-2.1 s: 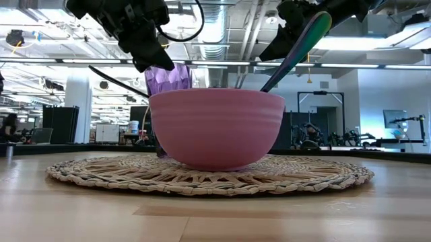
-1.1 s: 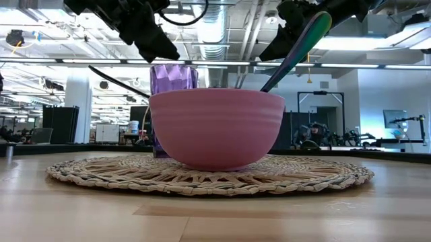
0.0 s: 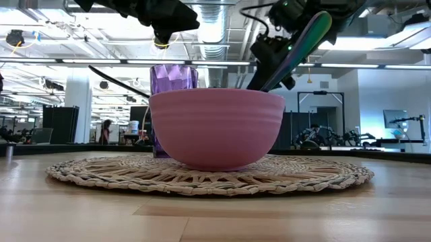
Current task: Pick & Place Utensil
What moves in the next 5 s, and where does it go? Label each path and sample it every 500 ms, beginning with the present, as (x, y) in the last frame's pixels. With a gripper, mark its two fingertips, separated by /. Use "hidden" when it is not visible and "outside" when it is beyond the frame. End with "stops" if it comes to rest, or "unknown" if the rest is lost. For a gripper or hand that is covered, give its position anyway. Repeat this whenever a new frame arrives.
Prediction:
robot's right gripper: (246, 92)/(248, 94) (247, 112)/(252, 114) (263, 133)/(269, 134) (278, 143)/(285, 144) (284, 146)/(291, 147) (286, 148)/(293, 148) (281, 148)/(288, 149) (282, 165)/(289, 165) (279, 162)/(283, 162) (278, 159)/(278, 159) (261, 150)/(261, 150)

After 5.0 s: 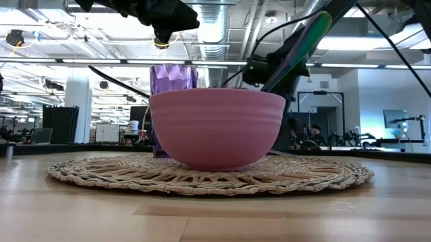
purple straw: (259, 148) (252, 108) (244, 76) (237, 48) (236, 45) (235, 42) (234, 42) (234, 40) (233, 38) (228, 41) (223, 44)
robot's left gripper: (198, 24)/(196, 18) (199, 25)/(196, 19) (199, 28)/(197, 21) (200, 32)/(200, 27) (204, 19)/(205, 15) (205, 19)/(207, 15) (207, 9)/(209, 4) (206, 14)/(208, 9) (207, 8)/(208, 2) (208, 2)/(208, 0) (208, 6)/(209, 5)
robot's right gripper: (261, 150)/(261, 150) (249, 114)/(249, 114) (247, 70)/(247, 70) (239, 52)/(239, 52) (236, 47)/(236, 47) (232, 41)/(232, 41) (232, 41)/(232, 41) (230, 37)/(230, 37) (229, 37)/(229, 37) (229, 35)/(229, 35) (231, 44)/(233, 46)

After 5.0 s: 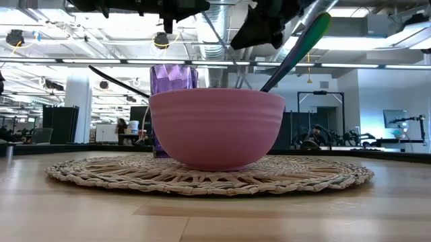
purple straw: (223, 44) hidden hidden hidden (167, 17) (171, 30) (177, 52) (181, 70) stops
robot's left gripper: (208, 6)/(209, 5) (209, 2)/(209, 1) (191, 7)/(191, 7) outside outside outside (190, 24)/(190, 23) (196, 44)/(196, 44) stops
robot's right gripper: (231, 44)/(233, 46) (232, 48)/(234, 51) (233, 50)/(235, 52) stops

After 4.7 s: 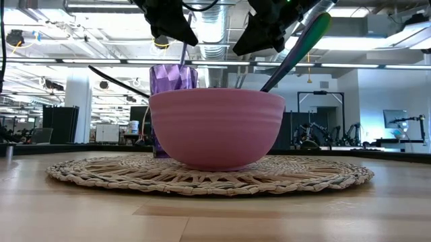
purple straw: (181, 71) (182, 71) (184, 71) (186, 72) (192, 73) (195, 74) (195, 73) (194, 72) stops
robot's left gripper: (195, 44)/(195, 43) (196, 43)/(197, 42) (197, 42)/(198, 42) (197, 43)/(198, 41) (204, 35)/(205, 33) (209, 27)/(210, 25) outside outside (125, 1)/outside (112, 17)/(111, 14) (112, 34)/(111, 31)
robot's right gripper: (234, 52)/(236, 54) (234, 52)/(236, 54) (234, 52)/(236, 54) (234, 52)/(236, 54) (234, 52)/(236, 54) (233, 51)/(236, 53) (233, 51)/(236, 53) (229, 41)/(231, 42) (239, 21)/(240, 24) (266, 29)/(267, 32) (294, 36)/(295, 39)

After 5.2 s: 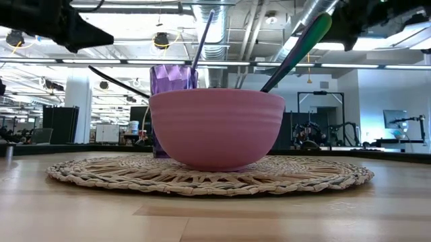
robot's left gripper: (114, 41)/(113, 39) (116, 54)/(116, 53) (115, 60)/(115, 59) (115, 63)/(113, 62) (119, 80)/(116, 79) (119, 94)/(117, 93) (117, 108)/(115, 108) (116, 116)/(113, 116) (116, 115)/(114, 115) (117, 114)/(114, 114) (119, 107)/(117, 106)
robot's right gripper: (305, 36)/(305, 39) (322, 40)/(322, 42) (337, 45)/(337, 48) stops

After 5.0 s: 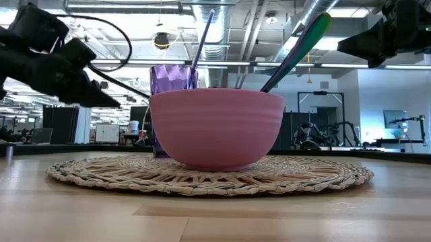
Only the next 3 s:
robot's left gripper: (119, 107)/(117, 106) (119, 71)/(115, 69) (117, 80)/(114, 78) (117, 89)/(113, 88) (116, 101)/(112, 100) (116, 103)/(112, 102) (117, 92)/(114, 90)

